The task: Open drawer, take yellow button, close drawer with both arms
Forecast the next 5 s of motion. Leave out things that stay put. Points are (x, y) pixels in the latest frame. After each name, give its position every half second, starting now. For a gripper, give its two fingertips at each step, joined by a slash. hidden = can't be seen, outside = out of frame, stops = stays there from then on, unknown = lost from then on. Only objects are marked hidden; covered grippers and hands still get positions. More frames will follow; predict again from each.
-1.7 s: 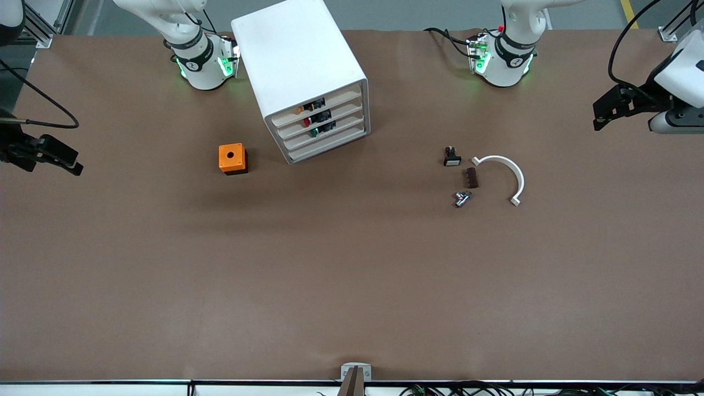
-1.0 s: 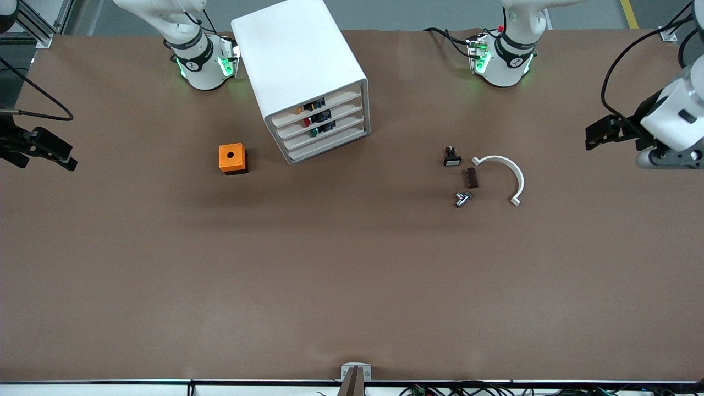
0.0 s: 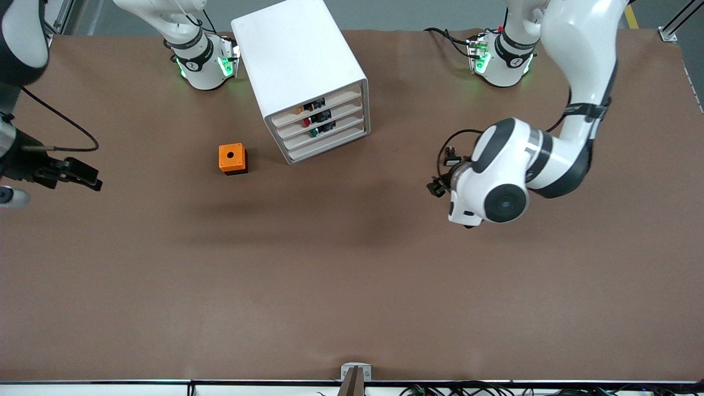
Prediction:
yellow push button: (311, 106) (311, 106) (311, 106) (311, 106) (311, 106) (312, 106) (327, 133) (334, 149) (333, 151) (330, 154) (324, 156)
white drawer: (304, 73) (304, 73) (304, 73) (304, 73) (304, 73) (304, 73) (320, 106) (326, 126) stops
robot's left gripper: (435, 179)/(463, 160) (384, 170)/(398, 142) (355, 156)/(360, 129) (342, 139)/(339, 123) (334, 111)/(331, 98) (333, 102)/(333, 98) (351, 135)/(351, 132) (361, 153)/(362, 147) (378, 178)/(380, 154) (424, 201)/(427, 171) (436, 204)/(446, 170)
robot's right gripper: (58, 184)/(99, 186) (105, 210)/(142, 213) (145, 211)/(178, 220) (190, 198)/(220, 213) (231, 183)/(257, 203) (255, 187)/(276, 213) (270, 180)/(291, 206) (301, 164)/(322, 190) (317, 148)/(337, 173) (322, 139)/(341, 163) (325, 142)/(341, 161)

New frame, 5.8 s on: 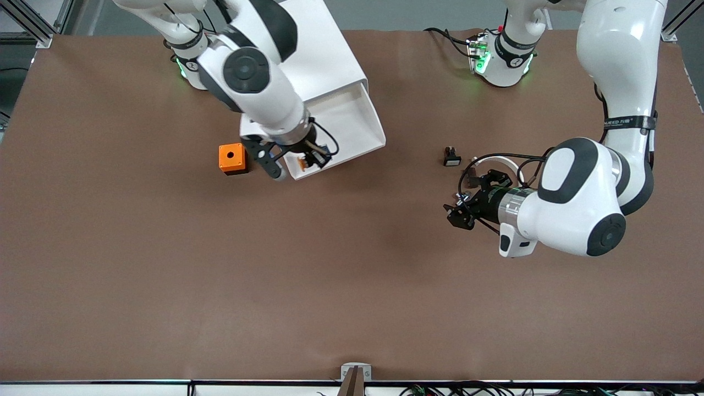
yellow push button: (311, 160) (237, 194) (162, 229) (149, 250) (158, 256) (166, 256) stops
white drawer: (326, 128) (326, 128) (326, 128) (326, 128) (318, 110) (309, 85) (304, 73) stops
robot's left gripper: (446, 207)/(470, 180) (411, 193)/(440, 175) (370, 189)/(400, 175) (346, 174)/(377, 164) (335, 151)/(365, 142) (326, 121)/(356, 115) (323, 114)/(353, 107) (345, 145)/(377, 133) (450, 198)/(484, 181) (545, 195)/(587, 182) (606, 162)/(653, 153)
robot's right gripper: (313, 152)/(322, 162) (236, 187)/(249, 195) (158, 224)/(172, 226) (140, 248)/(153, 247) (154, 254)/(166, 252) (161, 252)/(174, 250) (131, 263)/(162, 257) (97, 238)/(133, 233) (64, 183)/(105, 181) (43, 157)/(85, 160) (43, 150)/(87, 153)

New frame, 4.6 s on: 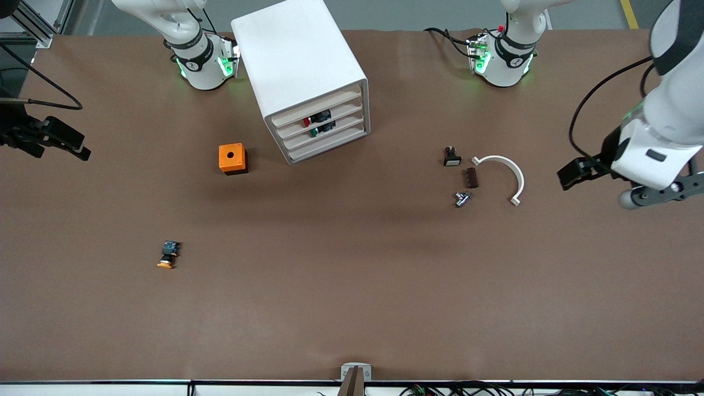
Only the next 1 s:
robot's left gripper: (566, 185)/(611, 175) (615, 151)/(662, 143) (604, 126)/(652, 119)

